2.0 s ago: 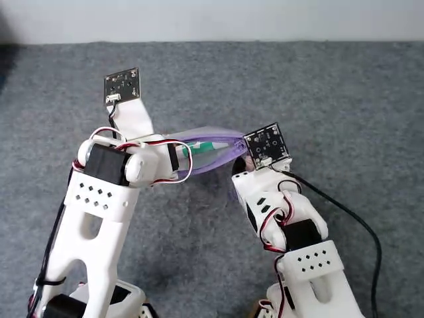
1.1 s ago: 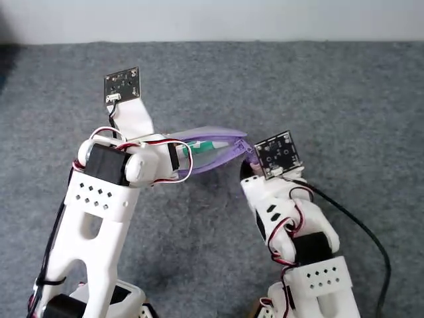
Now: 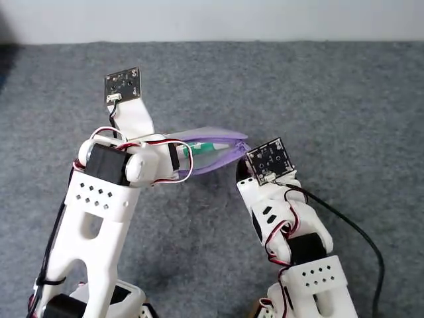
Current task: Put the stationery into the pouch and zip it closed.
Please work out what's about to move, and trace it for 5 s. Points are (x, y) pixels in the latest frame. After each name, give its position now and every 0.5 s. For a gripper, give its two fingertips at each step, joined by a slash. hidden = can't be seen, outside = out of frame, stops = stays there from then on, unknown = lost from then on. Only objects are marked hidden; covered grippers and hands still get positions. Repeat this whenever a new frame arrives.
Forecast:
clear pouch with purple zipper: (204, 152) (206, 152) (213, 151) (224, 132) (232, 123) (219, 146) (237, 166) (239, 174) (236, 172) (227, 172) (229, 174)
green and white glue stick: (205, 148) (207, 147) (216, 148) (228, 132) (248, 127) (230, 149) (236, 206) (237, 211) (235, 209) (228, 209) (226, 207)
pale yellow pen: hidden hidden hidden (223, 144) (241, 153) (221, 178) (226, 181) (229, 185) (225, 183) (222, 177) hidden
orange capped pen: hidden hidden hidden (222, 138) (243, 147) (229, 174) (229, 179) (231, 184) (228, 183) (224, 184) hidden
left gripper: (157, 160)/(164, 158) (157, 162)/(172, 161) (149, 168)/(197, 163) (111, 172)/(192, 137) (116, 174)/(194, 145) (130, 166)/(203, 140) (147, 154)/(217, 132) (167, 185)/(240, 187) (180, 192)/(252, 207) (184, 185)/(255, 191) (183, 187)/(252, 189)
right gripper: (242, 159)/(249, 156) (254, 147)/(262, 144) (260, 129)/(269, 124) (265, 94)/(277, 88) (266, 69)/(278, 63) (248, 99)/(261, 93) (260, 141)/(272, 134) (264, 158)/(276, 152) (260, 150)/(272, 144) (244, 152)/(256, 144) (242, 156)/(254, 148)

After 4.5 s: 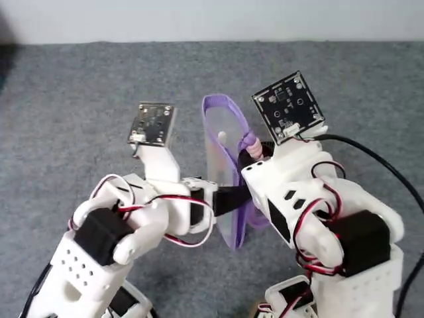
clear pouch with purple zipper: (227, 172) (229, 174) (231, 176) (230, 176) (224, 168) (220, 158) (220, 158) (219, 157) stops
green and white glue stick: (228, 209) (226, 207) (223, 206) (219, 204) (211, 199) (207, 193) stops
pale yellow pen: (222, 177) hidden hidden hidden hidden (218, 168) stops
orange capped pen: (224, 184) hidden hidden hidden hidden hidden hidden (217, 169) (217, 168) (216, 167) hidden
left gripper: (184, 185)/(255, 191) (183, 187)/(252, 189) (183, 188)/(249, 188) (187, 186)/(243, 186) (202, 170)/(223, 179) (201, 163)/(214, 165) (202, 164)/(214, 166) (202, 165)/(213, 167) (201, 166)/(212, 168) (199, 167)/(211, 168) (198, 171)/(225, 175)
right gripper: (244, 152)/(256, 144) (242, 156)/(254, 148) (240, 160)/(251, 152) (236, 164)/(248, 156) (229, 169)/(240, 162) (237, 173)/(247, 166) (247, 139)/(258, 133) (263, 114)/(274, 108) (286, 100)/(295, 96) (309, 85)/(316, 83) (315, 90)/(322, 89)

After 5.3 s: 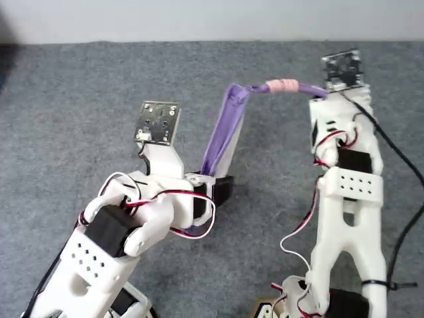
clear pouch with purple zipper: (217, 156) (236, 165) (274, 215) stops
green and white glue stick: (205, 191) (214, 191) (234, 222) (237, 221) stops
pale yellow pen: (216, 168) hidden (255, 197) stops
left gripper: (197, 173)/(234, 179) (196, 175)/(263, 183) (204, 179)/(275, 187) (177, 183)/(238, 183) (150, 187)/(201, 178) (129, 191)/(140, 187) (102, 182)/(108, 181) (110, 193)/(115, 191) (123, 211)/(128, 210) (124, 213)/(129, 212) (124, 215)/(129, 215)
right gripper: (319, 93)/(326, 92) (348, 116)/(356, 117) (348, 125)/(363, 127) (348, 144)/(368, 146) (348, 162)/(372, 166) (332, 211)/(343, 212) (319, 215)/(326, 214) (297, 219)/(304, 218) (291, 233)/(298, 232) stops

